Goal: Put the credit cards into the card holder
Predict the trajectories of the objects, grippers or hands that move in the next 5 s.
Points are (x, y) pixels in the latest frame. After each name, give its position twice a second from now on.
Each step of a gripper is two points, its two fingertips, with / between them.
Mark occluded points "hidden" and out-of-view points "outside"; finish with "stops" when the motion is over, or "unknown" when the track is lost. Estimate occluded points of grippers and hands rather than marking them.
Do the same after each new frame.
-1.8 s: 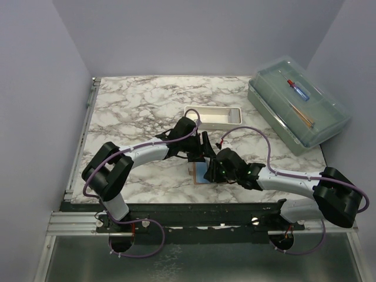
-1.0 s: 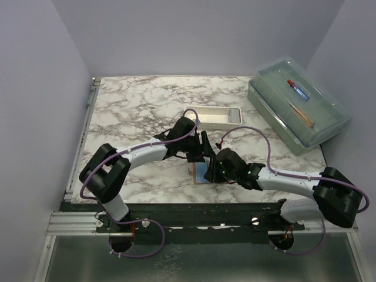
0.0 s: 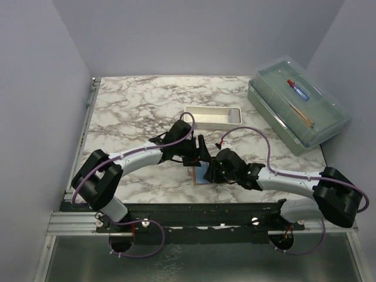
brown card holder with blue sleeves: (203, 173) (203, 173) (203, 173) (204, 175) (207, 176) (210, 175) (215, 175) (220, 174) (225, 174) stops
robot's left gripper: (201, 165)/(213, 161) (203, 165)/(214, 161) (208, 162)/(215, 159) (209, 164)/(216, 161) (208, 162)/(220, 158) (203, 160)/(215, 157) (205, 161)/(213, 159) (211, 164)/(216, 163) (218, 168)/(221, 167) (210, 170)/(222, 170) (209, 174)/(212, 174)
robot's right gripper: (205, 176)/(210, 176) (205, 176)/(210, 176) (205, 176)/(210, 176) (207, 177)/(213, 177) (211, 175)/(215, 175) (214, 176)/(221, 177) (219, 176)/(229, 179) (225, 176)/(229, 177) (232, 175)/(240, 179) (236, 175)/(241, 177) (236, 176)/(242, 178)

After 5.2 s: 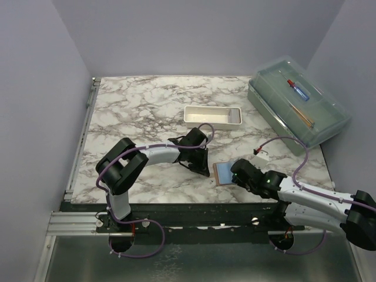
brown card holder with blue sleeves: (227, 173) (221, 172) (221, 172) (221, 172) (217, 173) stops
robot's left gripper: (208, 175)/(208, 175) (200, 173)/(200, 173) (198, 174)/(199, 174) (198, 174)/(198, 174) (193, 173)/(193, 173) (185, 166)/(196, 165) stops
robot's right gripper: (234, 175)/(241, 178) (228, 170)/(238, 173) (222, 165)/(233, 168) (220, 164)/(233, 168) (223, 153)/(238, 158) (225, 118)/(241, 120) (225, 117)/(239, 114) (231, 117)/(241, 115) (233, 114)/(239, 113) (235, 113)/(236, 113) (233, 112)/(233, 112)

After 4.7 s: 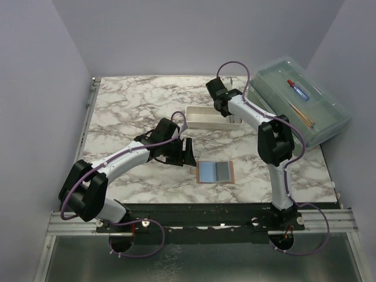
light grey credit card: (233, 116) (228, 118) (222, 122) (207, 144) (206, 141) (206, 145) (208, 164) (209, 172) stops
robot's left gripper: (184, 165)/(196, 165) (181, 160)/(194, 159) (186, 143)/(194, 138) (197, 137)/(198, 131) (198, 143)/(200, 137) (205, 144)/(205, 144) (211, 168)/(211, 168) (208, 176)/(208, 176) (209, 173)/(209, 173) (209, 176)/(209, 176) (209, 177)/(209, 177)
robot's right gripper: (235, 112)/(235, 112) (232, 110)/(232, 110) (224, 120)/(224, 120) (212, 141)/(212, 141) (213, 137)/(213, 137) (213, 142)/(215, 143) (219, 166)/(219, 166) (226, 172)/(226, 172) stops

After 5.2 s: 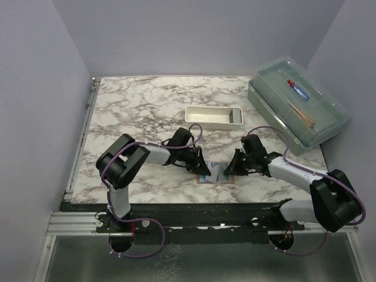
light grey credit card: (212, 173) (214, 170) (216, 169) (217, 168) (218, 167) stops
robot's left gripper: (210, 174)/(210, 174) (212, 171)/(212, 171) (214, 169)/(214, 169) (215, 169)/(215, 169) (216, 168)/(216, 168) (214, 169)/(217, 168) (216, 169)/(223, 167) (218, 169)/(227, 169) (211, 169)/(221, 170) (214, 169)/(224, 171) (195, 152)/(208, 152)
robot's right gripper: (226, 172)/(226, 172) (226, 171)/(226, 171) (226, 171)/(227, 171) (232, 171)/(234, 172) (230, 170)/(230, 170) (229, 170)/(229, 170) (230, 169)/(230, 169) (229, 169)/(229, 169) (229, 169)/(230, 170) (227, 169)/(228, 169) (225, 162)/(234, 164)

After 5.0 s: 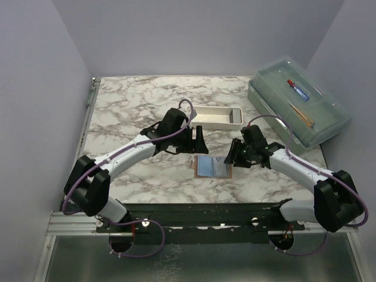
robot's left gripper: (195, 152)/(208, 152) (189, 165)/(197, 165) (195, 169)/(195, 169) stops
robot's right gripper: (225, 162)/(234, 164) (222, 160)/(233, 164) (221, 160)/(232, 163) (217, 159)/(236, 160) (222, 163)/(234, 163) (219, 164)/(237, 166) (220, 166)/(238, 170) (221, 166)/(238, 169) (214, 162)/(227, 165) (208, 160)/(218, 163) (201, 161)/(211, 164)

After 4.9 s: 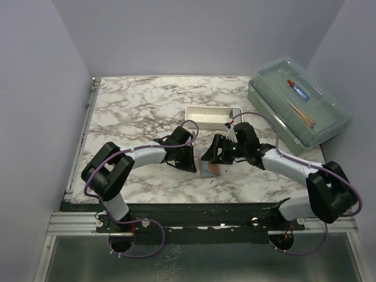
robot's left gripper: (195, 171)/(196, 171) (195, 168)/(197, 168) (191, 162)/(197, 161) (202, 152)/(202, 152) (201, 159)/(201, 159) stops
robot's right gripper: (202, 159)/(212, 162) (202, 162)/(209, 164) (202, 163)/(208, 164) (205, 166)/(208, 167) (197, 165)/(203, 165) (193, 162)/(197, 162) (195, 164)/(197, 164) (196, 164)/(196, 164) stops

